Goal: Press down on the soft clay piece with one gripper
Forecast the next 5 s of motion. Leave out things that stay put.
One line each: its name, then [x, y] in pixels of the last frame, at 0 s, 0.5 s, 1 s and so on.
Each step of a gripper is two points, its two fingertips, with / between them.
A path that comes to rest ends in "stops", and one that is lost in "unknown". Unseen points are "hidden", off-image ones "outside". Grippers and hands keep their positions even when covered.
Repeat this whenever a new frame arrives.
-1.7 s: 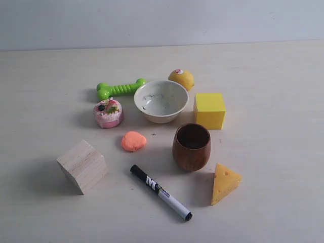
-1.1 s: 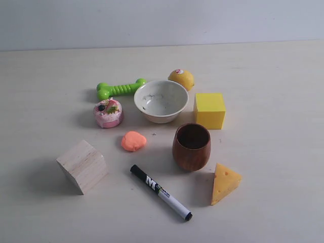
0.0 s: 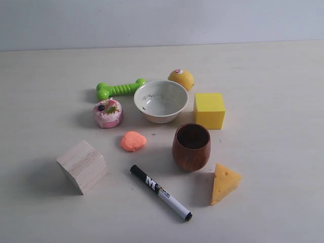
robot's left gripper: outside outside outside outside [69, 58]/[69, 58] [84, 45]/[85, 45] [112, 56]/[112, 56] [125, 109]/[126, 109] [130, 123]/[130, 123] [132, 133]/[132, 134] [134, 131]/[134, 131]

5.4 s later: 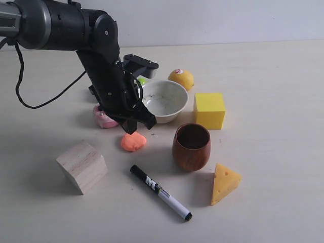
robot's left gripper: [133, 131]/[134, 131] [132, 132]/[132, 132] [132, 133]/[133, 133] [132, 139]/[133, 139] [134, 140]/[134, 140] [134, 143]/[135, 143] [135, 145]/[135, 145] [135, 148]/[135, 148] stops

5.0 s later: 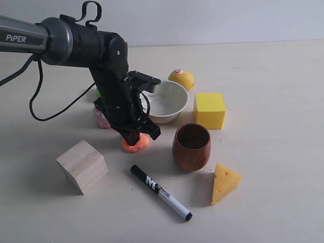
robot's left gripper: [135, 149]/[135, 150] [136, 146]/[137, 146] [133, 144]/[139, 147] [131, 142]/[139, 147] [130, 136]/[139, 142] [134, 141]/[135, 141] [134, 127]/[134, 127] [118, 120]/[118, 120] [71, 54]/[71, 54] [33, 30]/[34, 30] outside

